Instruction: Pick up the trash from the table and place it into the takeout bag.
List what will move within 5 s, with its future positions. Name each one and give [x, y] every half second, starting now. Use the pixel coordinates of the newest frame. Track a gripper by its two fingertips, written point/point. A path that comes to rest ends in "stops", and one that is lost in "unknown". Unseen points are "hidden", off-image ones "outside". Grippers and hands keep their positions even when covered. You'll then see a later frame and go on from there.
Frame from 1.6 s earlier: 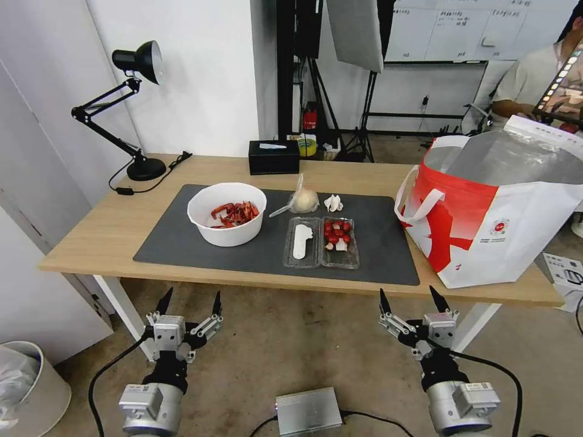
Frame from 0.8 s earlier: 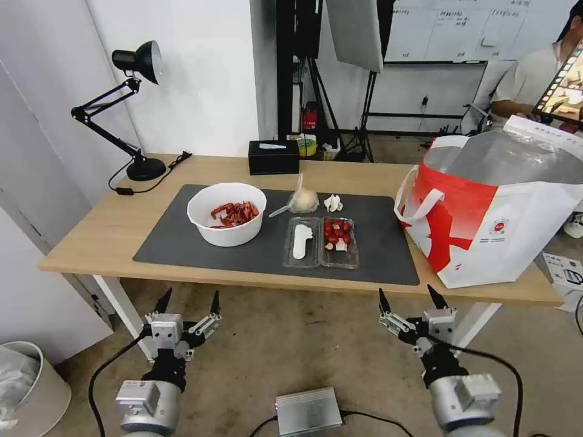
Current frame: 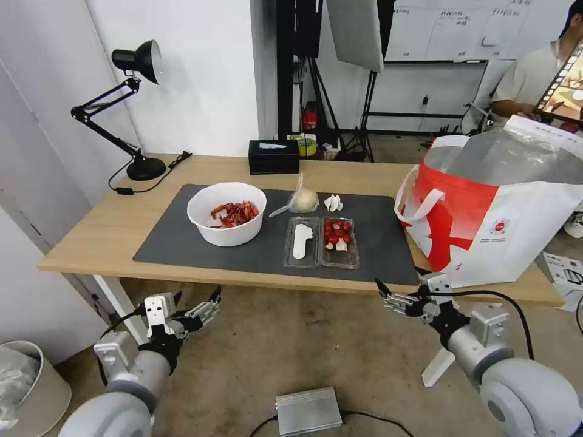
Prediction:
robot's left gripper: [180, 295]/[220, 288] [188, 295]/[226, 285] [203, 289]/[233, 272] [241, 294]/[262, 270] [245, 296]/[266, 272] [249, 294]/[269, 270] [253, 295]/[274, 271] [266, 288]/[286, 265] [277, 285]/[297, 261] [287, 278]/[306, 253] [296, 275]/[314, 249]
robot's right gripper: [417, 269]/[377, 282] [409, 261]/[369, 275] [408, 261]/[368, 274] [409, 262]/[369, 275] [409, 262]/[369, 275] [412, 261]/[372, 273] [414, 262]/[373, 274] [418, 264]/[376, 276] [420, 266]/[378, 278] [424, 267]/[381, 278] [427, 267]/[383, 278]

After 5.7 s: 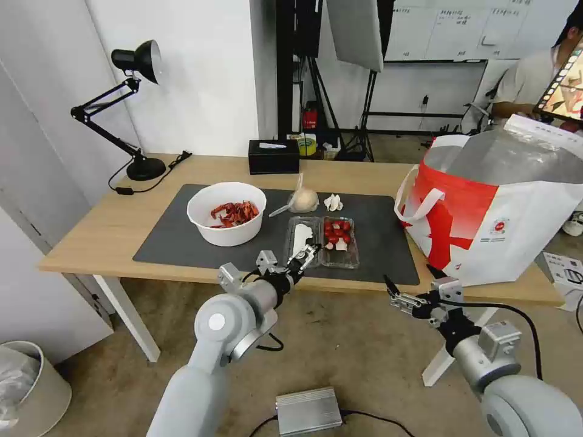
robot's left gripper: [303, 273]/[320, 245] [308, 274]/[326, 244] [310, 272]/[328, 242] [314, 271]/[332, 241] [312, 271]/[330, 241] [310, 273]/[328, 242] [307, 270]/[324, 239] [304, 266]/[320, 235] [302, 261]/[317, 230] [300, 254]/[315, 222] [303, 249]/[318, 217]

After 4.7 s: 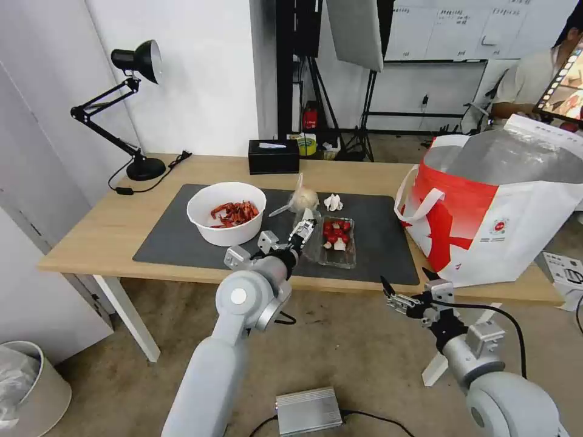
clear plastic clamshell fruit box: [324, 239] [332, 237] [334, 237] [335, 237] stops
robot's left gripper: [301, 251]/[316, 220] [308, 248]/[323, 216] [313, 244]/[329, 212] [321, 246]/[337, 214] [326, 248]/[344, 217] [326, 255]/[350, 229] [337, 255]/[350, 243] [338, 240]/[338, 240] [346, 247]/[346, 247] [337, 244]/[337, 243] [337, 246]/[337, 246]
robot's right gripper: [424, 271]/[382, 280] [424, 271]/[383, 279] [425, 271]/[383, 279] [426, 271]/[384, 280] [426, 272]/[384, 280] [426, 272]/[384, 280] [427, 273]/[385, 281] [427, 273]/[385, 281] [429, 272]/[386, 280] [426, 271]/[385, 277] [411, 265]/[379, 258]

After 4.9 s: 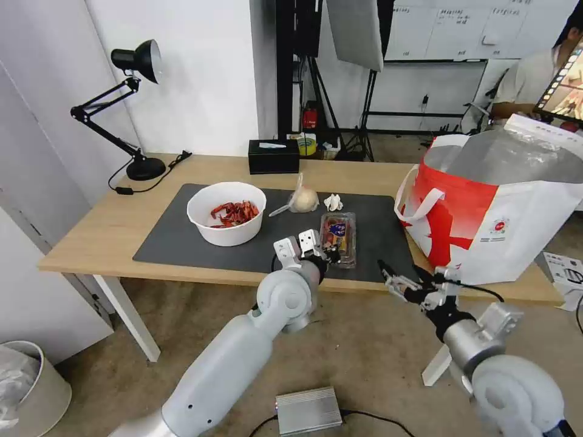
robot's left gripper: [336, 246]/[337, 246] [343, 248]/[343, 248] [356, 246]/[356, 246] [349, 246]/[349, 246] [345, 245]/[345, 245] stops
robot's right gripper: [415, 268]/[379, 265] [406, 255]/[386, 236] [411, 251]/[397, 224] [410, 248]/[396, 221] [402, 238]/[391, 211] [396, 239]/[382, 213] [386, 237]/[369, 212] [377, 241]/[357, 217] [367, 239]/[348, 216] [358, 235]/[338, 212] [353, 237]/[333, 215]

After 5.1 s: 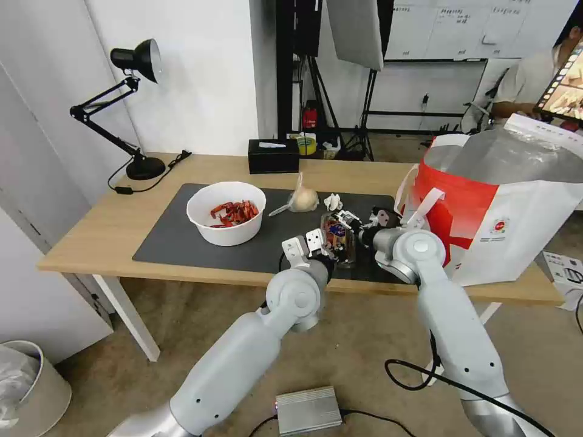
clear plastic clamshell fruit box: [338, 240] [338, 240] [335, 240] [332, 240] [329, 239] [331, 240] [332, 241] [329, 240] [329, 237] [333, 228] [339, 217]
robot's left gripper: [343, 245]/[343, 245] [343, 245]/[343, 245] [342, 246]/[342, 246] [343, 246]/[343, 246] [345, 243]/[345, 243] [343, 242]/[343, 242] [335, 238]/[338, 237] [294, 242]/[314, 235] [271, 250]/[303, 238] [263, 251]/[295, 239] [259, 254]/[291, 242]
robot's right gripper: [352, 238]/[332, 215] [348, 238]/[328, 216] [347, 240]/[328, 218] [343, 237]/[330, 222] [339, 230]/[338, 229] [340, 232]/[340, 231] [342, 231]/[342, 231] [339, 230]/[339, 230] [339, 224]/[339, 224] [343, 217]/[343, 217] [348, 203]/[348, 203]

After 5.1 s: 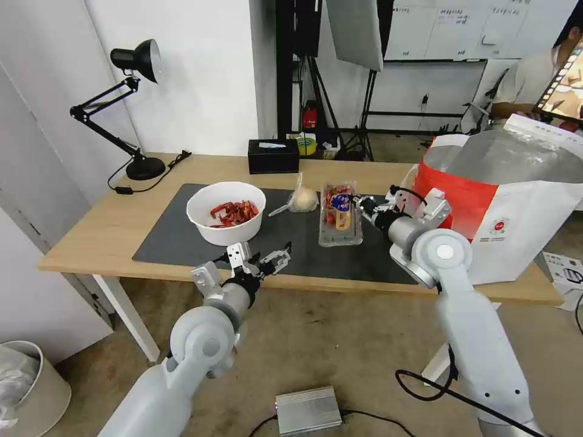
clear plastic clamshell fruit box: [341, 214] [358, 193] [378, 173] [401, 156] [424, 138] [444, 125] [456, 115] [463, 128] [469, 138] [479, 134] [486, 134]
robot's left gripper: [259, 255]/[291, 243] [258, 256]/[290, 244] [256, 256]/[288, 243] [256, 256]/[288, 243] [257, 258]/[288, 245] [257, 260]/[289, 247] [243, 262]/[275, 248] [240, 263]/[272, 248] [239, 263]/[270, 248] [240, 263]/[271, 249] [241, 268]/[273, 254]
robot's right gripper: [350, 199]/[350, 199] [365, 178]/[365, 178] [391, 153]/[391, 153] [422, 134]/[422, 134] [451, 118]/[450, 118] [470, 108]/[469, 108] [485, 93]/[485, 93] [491, 112]/[491, 112] [495, 121]/[494, 121] [507, 118]/[507, 117] [522, 115]/[522, 114]

